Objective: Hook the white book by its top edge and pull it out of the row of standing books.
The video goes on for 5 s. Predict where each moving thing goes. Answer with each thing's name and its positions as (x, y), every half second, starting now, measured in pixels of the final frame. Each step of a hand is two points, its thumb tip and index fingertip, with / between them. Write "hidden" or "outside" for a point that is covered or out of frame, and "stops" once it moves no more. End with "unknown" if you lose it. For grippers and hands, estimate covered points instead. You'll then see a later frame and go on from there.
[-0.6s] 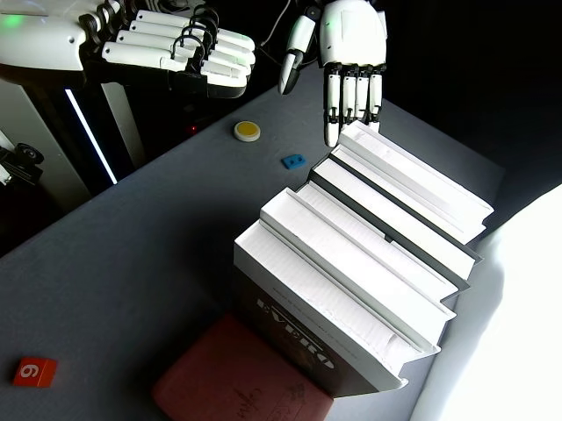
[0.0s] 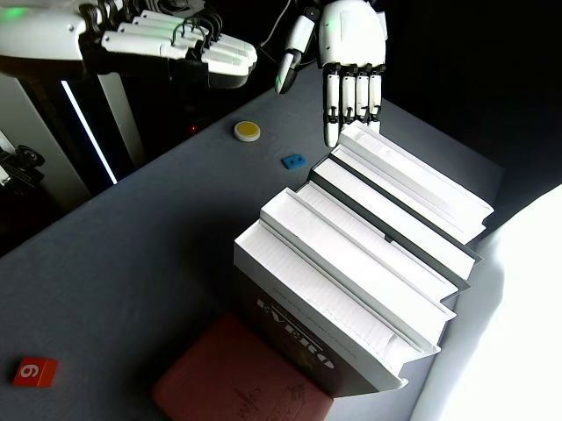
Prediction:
white hardcover book: (314, 298) (314, 298) (314, 298) (314, 298) (314, 298) (312, 296) (301, 280) (279, 251) (261, 233) (250, 227) (248, 238)
left robot hand: (164, 42)/(255, 46) (181, 75)/(284, 85) (199, 108)/(313, 124) (215, 140)/(330, 162) (227, 165)/(331, 192) (220, 166)/(322, 190) (185, 140)/(286, 167) (151, 112)/(248, 144) (130, 100)/(219, 134) (121, 106)/(201, 142) (127, 134)/(196, 171)
right robot hand: (279, 92)/(331, 146) (280, 92)/(332, 146) (281, 92)/(333, 146) (282, 92)/(335, 145) (286, 93)/(340, 145) (289, 94)/(344, 144) (290, 94)/(345, 144) (289, 93)/(344, 143) stops

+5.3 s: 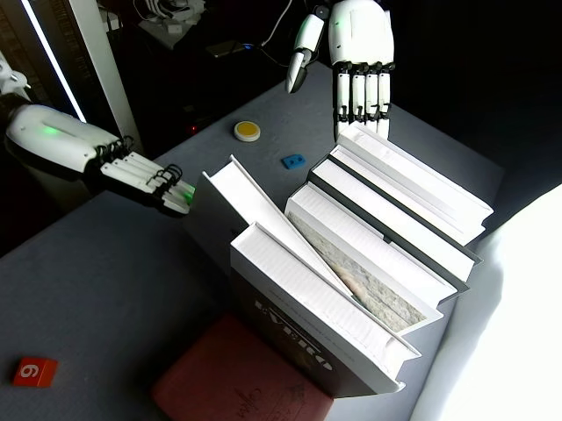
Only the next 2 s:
white hardcover book: (251, 249) (248, 260) (247, 267) stops
left robot hand: (136, 158)/(198, 193) (125, 143)/(189, 178) (114, 106)/(191, 142) (150, 51)/(247, 71) (174, 39)/(275, 54)

